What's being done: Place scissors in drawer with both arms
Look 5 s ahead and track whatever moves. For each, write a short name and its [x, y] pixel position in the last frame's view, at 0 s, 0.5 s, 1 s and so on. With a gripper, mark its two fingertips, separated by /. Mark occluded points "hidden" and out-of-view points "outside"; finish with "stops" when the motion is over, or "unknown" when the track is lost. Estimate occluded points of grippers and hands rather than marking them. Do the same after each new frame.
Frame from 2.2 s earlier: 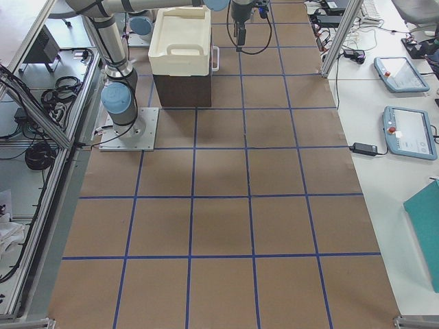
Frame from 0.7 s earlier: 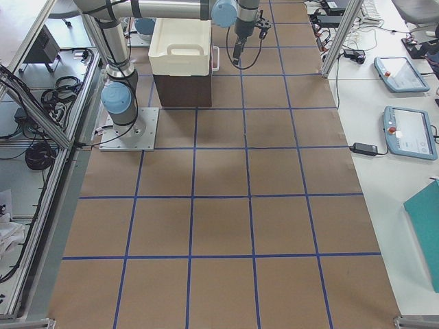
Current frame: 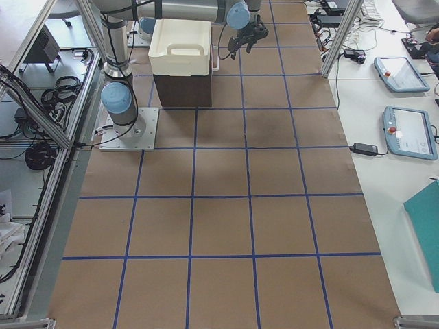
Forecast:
robot's left gripper: outside [260, 3]/[249, 3] [260, 9]/[250, 8] [259, 11]/[248, 11] [256, 14]/[246, 13] [256, 13]/[247, 13] [257, 13]/[249, 13] [256, 14]/[251, 13] [256, 13]/[251, 13] [257, 11]/[252, 11] [259, 3]/[254, 3]
robot's right gripper: [247, 53]/[233, 59] [247, 57]/[231, 59] [245, 63]/[229, 62] [242, 63]/[226, 60] [242, 59]/[226, 57] [243, 52]/[229, 55] [246, 53]/[231, 54] [243, 57]/[227, 54] [237, 60]/[221, 55] [233, 62]/[218, 57] [232, 64]/[217, 58]

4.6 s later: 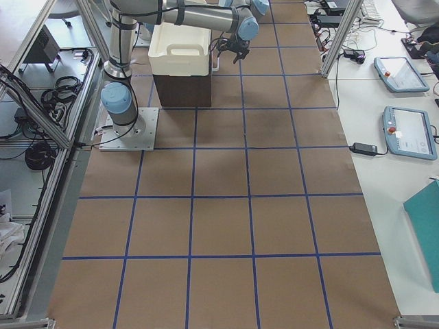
wooden drawer with white handle: [195, 62] [195, 62] [195, 62] [195, 62] [195, 62] [195, 62] [198, 62] [201, 62] [204, 62] [207, 62] [210, 62]
robot's left gripper: [257, 10]/[252, 10] [259, 2]/[255, 2] outside outside outside outside outside outside stops
robot's right gripper: [233, 63]/[218, 57] [232, 65]/[217, 58] [232, 65]/[217, 59] [231, 67]/[217, 60] [230, 68]/[215, 61] [229, 69]/[215, 62] [233, 69]/[218, 63] [239, 67]/[224, 63] [241, 67]/[226, 63] [244, 65]/[229, 62] [247, 66]/[231, 64]

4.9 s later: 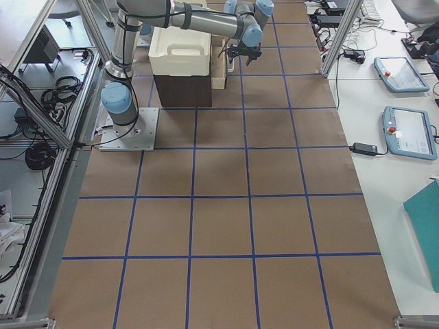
wooden drawer with white handle: [209, 62] [213, 63] [217, 63] [220, 63] [223, 63] [226, 63] [229, 64] stops
robot's left gripper: outside outside outside outside outside outside outside outside outside outside [239, 12]/[233, 11]
robot's right gripper: [246, 65]/[231, 63] [250, 65]/[235, 64] [255, 65]/[239, 64] [258, 64]/[243, 64] [260, 65]/[245, 65] [263, 67]/[248, 67] [267, 66]/[252, 66] [268, 67]/[253, 67] [269, 58]/[253, 59] [268, 45]/[256, 54] [264, 40]/[260, 52]

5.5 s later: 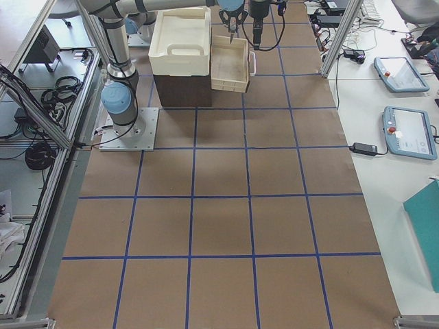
orange-handled scissors: [232, 32] [231, 39] [230, 46] [228, 51] [227, 53] [225, 56] stops
robot's left gripper: [237, 31]/[231, 31] [239, 39]/[232, 39] [235, 47]/[229, 47] [232, 50]/[226, 50] [231, 54]/[225, 53] [229, 56]/[223, 55] [228, 58]/[222, 57] [228, 59]/[222, 58] [229, 59]/[221, 58] [234, 55]/[223, 55] [244, 36]/[233, 36]
robot's right gripper: [258, 37]/[257, 50] [258, 41]/[257, 55] [257, 42]/[256, 56] [257, 44]/[256, 58] [254, 46]/[253, 60] [253, 45]/[252, 59] [252, 46]/[251, 59] [252, 46]/[251, 60] [252, 46]/[250, 59] [251, 46]/[250, 60] [249, 43]/[248, 57]

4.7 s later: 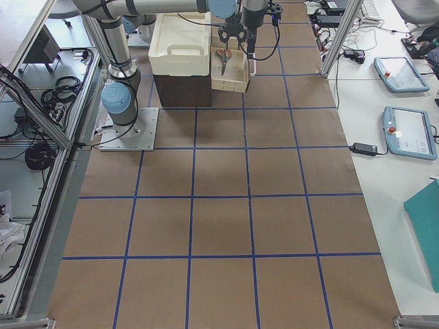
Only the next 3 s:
robot's left gripper: [239, 49]/[228, 49] [245, 25]/[234, 25] outside/[231, 2] outside outside outside outside
robot's right gripper: [251, 45]/[250, 59] [248, 42]/[247, 56] [245, 39]/[245, 53] stops

